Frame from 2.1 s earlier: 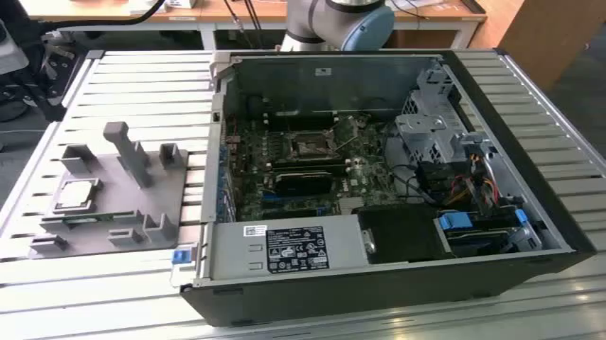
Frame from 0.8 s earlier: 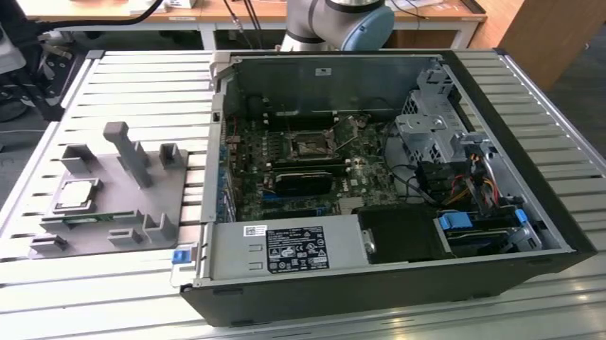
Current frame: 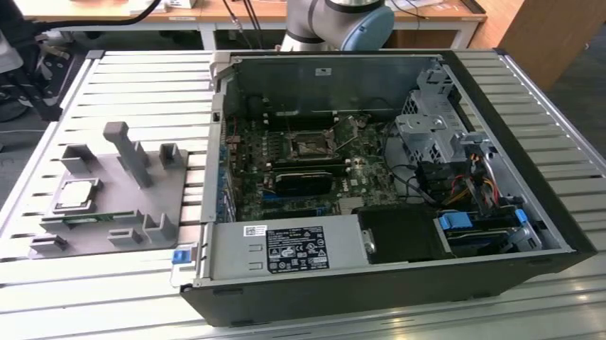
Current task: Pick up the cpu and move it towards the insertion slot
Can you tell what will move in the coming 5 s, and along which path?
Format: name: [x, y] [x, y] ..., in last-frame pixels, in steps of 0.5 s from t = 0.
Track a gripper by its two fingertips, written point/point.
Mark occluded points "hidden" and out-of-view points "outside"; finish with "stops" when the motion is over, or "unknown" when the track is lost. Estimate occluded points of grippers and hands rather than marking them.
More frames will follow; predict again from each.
gripper: [58, 116]/[57, 116] [57, 116]/[56, 116] [56, 116]/[55, 116] [54, 116]/[54, 116] [52, 116]/[51, 116] [50, 117]/[49, 117] [47, 118]/[46, 118] [47, 120]/[46, 120] [48, 122]/[47, 122] [48, 125]/[47, 125] [47, 127]/[47, 127]

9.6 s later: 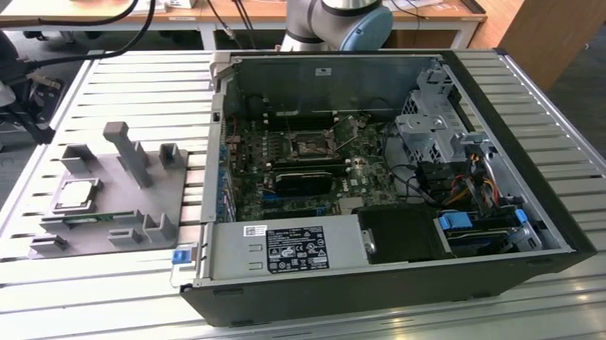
gripper: [51, 138]/[51, 138] [52, 139]/[51, 139] [52, 140]/[52, 140] [53, 142]/[52, 142] [54, 143]/[53, 143] [55, 144]/[54, 144] [55, 146]/[55, 146] [56, 147]/[55, 147] [56, 148]/[55, 148] [63, 150]/[48, 151] [69, 152]/[40, 154]

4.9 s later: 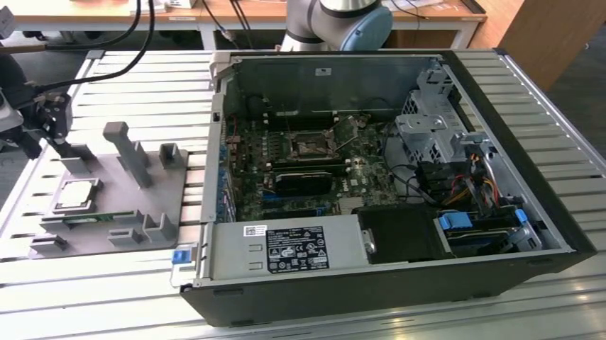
gripper: [67, 152]/[43, 153] [73, 154]/[37, 157] [79, 156]/[32, 159] [82, 159]/[32, 162] [82, 161]/[33, 164] [83, 162]/[34, 166] stops

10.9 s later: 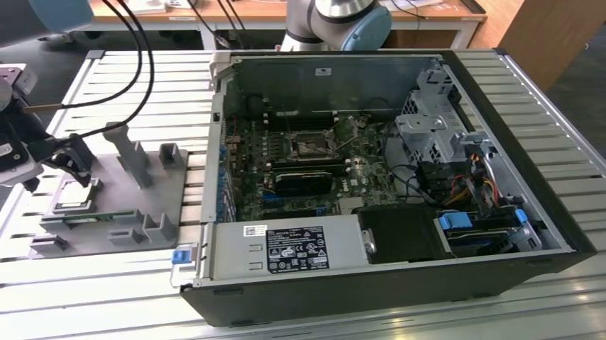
gripper: [88, 182]/[42, 186] [90, 185]/[45, 188] [93, 187]/[48, 190] [97, 188]/[52, 191] [98, 190]/[54, 193] [97, 191]/[58, 194] [97, 191]/[59, 194] [96, 192]/[62, 195] stops

